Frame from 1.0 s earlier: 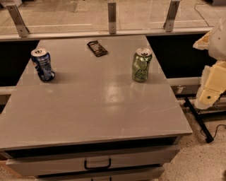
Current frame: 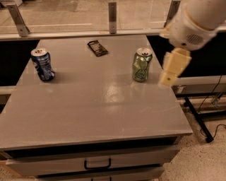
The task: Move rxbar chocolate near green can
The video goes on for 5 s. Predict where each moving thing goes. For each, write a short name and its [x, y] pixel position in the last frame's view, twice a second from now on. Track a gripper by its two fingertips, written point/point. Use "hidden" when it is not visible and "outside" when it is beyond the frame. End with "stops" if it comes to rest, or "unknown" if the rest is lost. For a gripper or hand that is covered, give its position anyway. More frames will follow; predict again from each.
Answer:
dark chocolate rxbar: [98, 48] [98, 48] [98, 48] [98, 48] [98, 48] [98, 48] [98, 48] [97, 49] [96, 49] [93, 44] [84, 28]
robot gripper: [163, 86]/[161, 35] [129, 70]/[130, 22] [112, 62]/[112, 16] [99, 57]/[105, 18] [90, 54]/[103, 22] [85, 53]/[104, 28] [85, 57]/[105, 36] [87, 55]/[103, 41] [92, 51]/[99, 46] [89, 46]/[95, 41] [81, 32]/[86, 25]

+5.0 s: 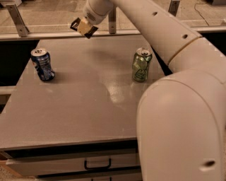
dark chocolate rxbar: [84, 28] [82, 26] [88, 34] [97, 45] [105, 51] [113, 56] [117, 59] [121, 62] [120, 67] stops
robot gripper: [81, 32]/[86, 25] [79, 30]/[84, 24] [85, 39]/[89, 32] [95, 49]/[98, 42] [103, 55]/[106, 47] [111, 60]/[113, 52] [115, 63]/[118, 55] [118, 67]/[121, 54] [117, 71]/[124, 45] [117, 62]/[126, 31] [132, 42]/[145, 12]

